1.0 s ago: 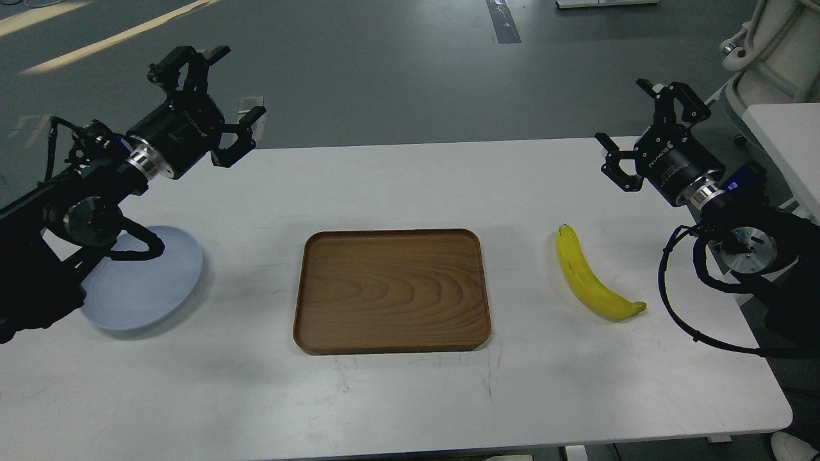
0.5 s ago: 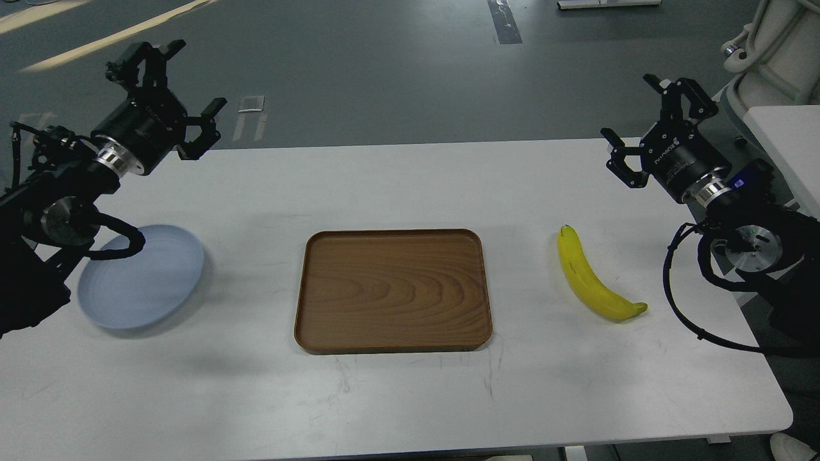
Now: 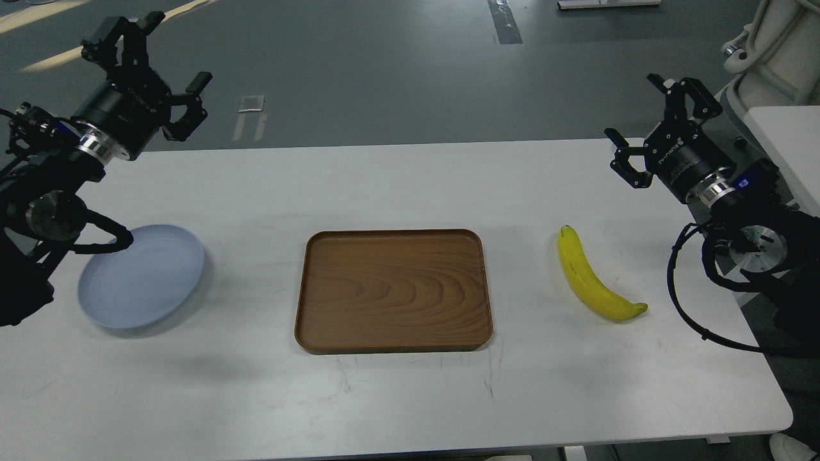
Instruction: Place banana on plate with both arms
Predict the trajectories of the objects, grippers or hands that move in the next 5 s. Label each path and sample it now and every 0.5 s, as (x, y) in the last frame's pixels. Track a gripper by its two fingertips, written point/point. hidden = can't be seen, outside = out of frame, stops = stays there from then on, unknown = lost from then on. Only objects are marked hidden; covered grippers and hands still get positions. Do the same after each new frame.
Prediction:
light blue plate: (141, 277) (141, 277) (141, 277) (141, 277) (141, 277) (145, 277) (192, 266) (312, 247) (413, 252) (415, 274) (398, 282)
robot's left gripper: (151, 9)/(200, 64) (208, 126)/(180, 139) (114, 236)/(65, 235) (107, 262)/(59, 265) (101, 279)/(77, 281) (90, 284)/(90, 284) (85, 245)/(85, 245) (230, 173)/(230, 173) (374, 210)/(374, 210) (384, 238)/(384, 238) (363, 246)/(363, 246)
robot's right gripper: (652, 78)/(611, 127) (651, 77)/(610, 126) (651, 73)/(610, 123) (655, 73)/(613, 123) (650, 75)/(609, 125) (651, 75)/(609, 125) (652, 73)/(610, 123) (662, 36)/(617, 89) outside/(611, 2) outside/(606, 1) outside/(604, 11)

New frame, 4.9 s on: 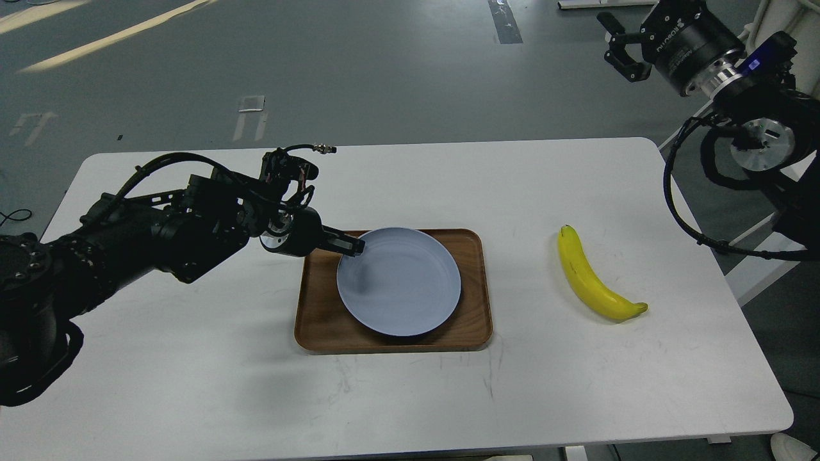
yellow banana: (593, 280) (593, 280) (593, 280) (593, 280) (593, 280) (593, 280) (577, 263) (550, 232) (466, 233) (411, 265) (392, 289)
robot's left gripper: (364, 246)/(364, 246) (363, 236)/(326, 229) (243, 24)/(244, 75) (126, 22)/(162, 77) (125, 18)/(161, 73) (127, 17)/(163, 72) (123, 17)/(160, 72) (112, 13)/(150, 69) (104, 9)/(143, 65) (109, 7)/(148, 64) (94, 5)/(134, 63)
robot's right gripper: outside/(605, 11) outside/(615, 8) outside/(666, 31) (632, 110)/(649, 144) (568, 243)/(605, 226) (569, 283)/(604, 259) (570, 291)/(588, 279) (570, 271)/(572, 270) (460, 250)/(463, 247) (397, 288)/(401, 285) (381, 299)/(413, 272)

